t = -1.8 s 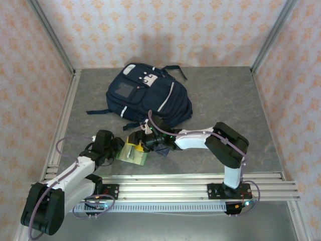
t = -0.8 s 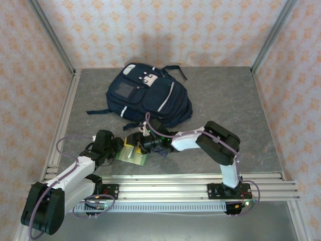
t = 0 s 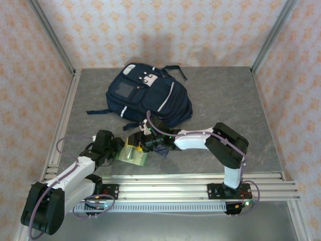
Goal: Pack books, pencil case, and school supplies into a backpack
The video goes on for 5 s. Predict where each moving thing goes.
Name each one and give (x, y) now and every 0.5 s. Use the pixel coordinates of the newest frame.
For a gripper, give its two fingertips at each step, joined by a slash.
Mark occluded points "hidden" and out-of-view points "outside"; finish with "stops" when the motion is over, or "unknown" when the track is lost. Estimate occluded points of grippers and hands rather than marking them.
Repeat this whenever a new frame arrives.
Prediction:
green book: (133, 153) (136, 153) (138, 152) (140, 140) (142, 131) (142, 129) (141, 130) (140, 129) (138, 126) (140, 125) (159, 108)
left gripper: (122, 143)/(124, 145) (122, 140)/(123, 142) (121, 136)/(122, 138) (126, 124)/(127, 131) (131, 118)/(131, 130) (132, 118)/(130, 130) (130, 119)/(128, 126) (127, 119)/(126, 122) (125, 117)/(125, 120) (128, 116)/(127, 121) (140, 109)/(140, 115)
right gripper: (127, 144)/(136, 150) (133, 145)/(138, 148) (138, 143)/(141, 145) (141, 129)/(143, 132) (144, 119)/(147, 124) (147, 117)/(154, 124) (152, 117)/(163, 125) (156, 120)/(167, 130) (148, 120)/(155, 134) (148, 122)/(152, 130) (165, 110)/(167, 114)

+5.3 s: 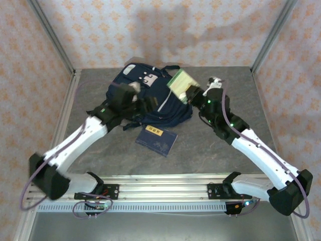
green book: (184, 86) (208, 71) (212, 69) (210, 69) (195, 68) (180, 70) (170, 77) hidden hidden hidden hidden
navy backpack: (149, 95) (149, 95) (149, 95) (150, 95) (148, 92) (147, 91) (147, 90) (146, 89) (144, 87) (145, 89) (146, 92)
left gripper: (155, 99)/(157, 107) (179, 97)/(178, 104) (177, 92)/(175, 98) (165, 80)/(164, 85) (153, 70)/(153, 73) (152, 67)/(152, 70) (151, 64)/(151, 68) (150, 62)/(151, 65) (147, 60)/(148, 63) (152, 63)/(153, 66) (152, 89)/(152, 92)
right gripper: (187, 92)/(188, 96) (204, 78)/(206, 79) (209, 74)/(211, 76) (210, 74)/(211, 77) (200, 69)/(201, 72) (188, 69)/(189, 72) (176, 75)/(176, 78) (157, 88)/(158, 91) (154, 89)/(156, 96) (169, 78)/(171, 87) (175, 95)/(176, 102)

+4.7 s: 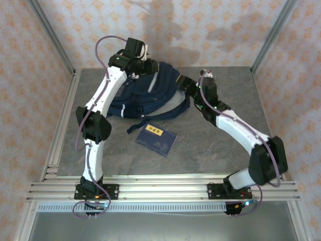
dark blue book with yellow label: (156, 140) (156, 140) (155, 140) (153, 141) (149, 143) (147, 143) (146, 144) (146, 144) (146, 144) (146, 144) (146, 135)
left gripper: (158, 65)/(159, 69) (146, 110)/(147, 113) (141, 135)/(140, 138) (140, 142)/(139, 144) (139, 144)/(138, 147) (139, 144)/(138, 147) (139, 144)/(138, 147) (139, 144)/(138, 147) (139, 144)/(138, 147) (139, 143)/(139, 145) (139, 133)/(139, 138)
right gripper: (177, 79)/(180, 88) (172, 108)/(173, 115) (165, 127)/(166, 132) (160, 135)/(161, 140) (156, 140)/(161, 144) (152, 142)/(162, 144) (150, 143)/(160, 146) (149, 142)/(159, 146) (149, 142)/(158, 146) (152, 142)/(155, 143) (151, 133)/(154, 135)

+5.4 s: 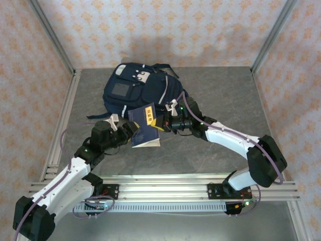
dark blue book with yellow label: (144, 125) (144, 124) (142, 123) (136, 115) (136, 108) (136, 101) (139, 103) (152, 103) (187, 100) (204, 114) (207, 110)
left gripper: (138, 125)/(139, 132) (136, 127)/(135, 130) (135, 125)/(134, 128) (129, 118)/(129, 121) (129, 111)/(129, 115) (131, 105)/(131, 108) (134, 107)/(134, 111) (143, 104)/(144, 111) (165, 89)/(167, 101) (175, 85)/(174, 92) (173, 89)/(172, 94)
right gripper: (151, 124)/(154, 127) (151, 119)/(159, 127) (157, 117)/(167, 126) (161, 117)/(167, 128) (153, 115)/(156, 127) (141, 112)/(142, 124) (144, 106)/(146, 114) (157, 105)/(158, 109) (189, 104)/(190, 108) (203, 119)/(205, 122) (206, 114)/(207, 118)

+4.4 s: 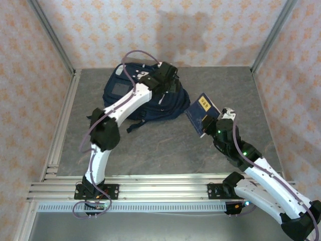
dark blue book with yellow label: (204, 114) (206, 111) (209, 108) (202, 109) (186, 111) (178, 112) hidden hidden (156, 115) hidden hidden
navy backpack: (146, 92) (146, 92) (146, 93) (148, 100) (153, 108) (155, 110) (156, 109) (156, 109) (156, 109) (158, 110) (157, 108)
left gripper: (175, 84)/(175, 92) (174, 88)/(173, 93) (172, 92)/(171, 95) (168, 92)/(167, 95) (166, 89)/(166, 93) (167, 87)/(167, 91) (168, 86)/(169, 90) (163, 84)/(164, 88) (164, 85)/(165, 89) (177, 94)/(176, 97) (180, 94)/(178, 97)
right gripper: (203, 119)/(204, 123) (205, 115)/(207, 119) (208, 111)/(209, 115) (201, 112)/(203, 115) (189, 113)/(191, 116) (178, 115)/(180, 118) (169, 116)/(171, 121) (172, 110)/(176, 119) (186, 111)/(191, 121) (198, 120)/(199, 129) (182, 128)/(183, 135)

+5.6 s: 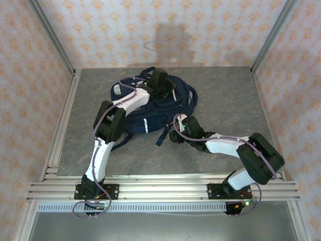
navy backpack: (153, 104) (153, 104) (153, 104) (153, 105) (153, 105) (153, 105) (153, 103) (155, 99) stops
left gripper: (174, 87)/(172, 90) (174, 86)/(172, 89) (174, 86)/(171, 91) (159, 95)/(154, 102) (147, 110)/(142, 118) (143, 122)/(139, 128) (136, 119)/(133, 123) (133, 113)/(130, 118) (140, 116)/(137, 121) (152, 120)/(149, 125) (152, 123)/(149, 126)
right gripper: (170, 135)/(173, 141) (168, 130)/(170, 138) (169, 128)/(170, 137) (168, 129)/(170, 140) (166, 132)/(170, 144) (166, 134)/(169, 144) (166, 134)/(170, 145) (164, 134)/(168, 145) (159, 134)/(162, 145) stops

